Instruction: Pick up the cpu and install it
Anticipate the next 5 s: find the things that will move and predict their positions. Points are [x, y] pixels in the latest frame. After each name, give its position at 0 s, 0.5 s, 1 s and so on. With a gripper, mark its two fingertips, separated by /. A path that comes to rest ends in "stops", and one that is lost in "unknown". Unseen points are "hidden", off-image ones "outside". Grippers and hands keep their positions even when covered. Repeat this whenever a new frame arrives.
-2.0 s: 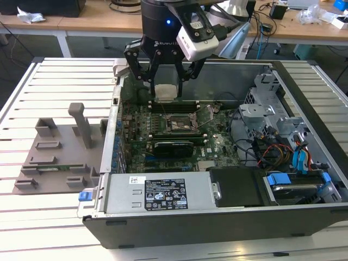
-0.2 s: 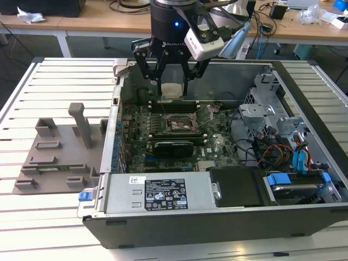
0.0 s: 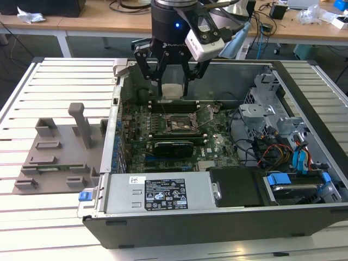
square silver CPU: [172, 92] [173, 93] [174, 93] [175, 94] [176, 95] [177, 97] [178, 98] [181, 98] [182, 98] stops
gripper: [183, 95]/[162, 95] [184, 96]/[163, 97] [185, 97]/[164, 98] [186, 97]/[165, 98] [187, 99]/[167, 99] [188, 100]/[167, 100] [188, 101]/[168, 102] [190, 100]/[170, 101] [192, 101]/[173, 101] stops

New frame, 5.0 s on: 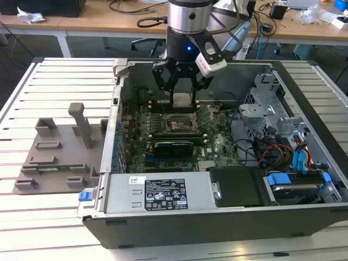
gripper: [191, 101]/[173, 102] [190, 106]/[172, 107] [190, 107]/[172, 108] stops

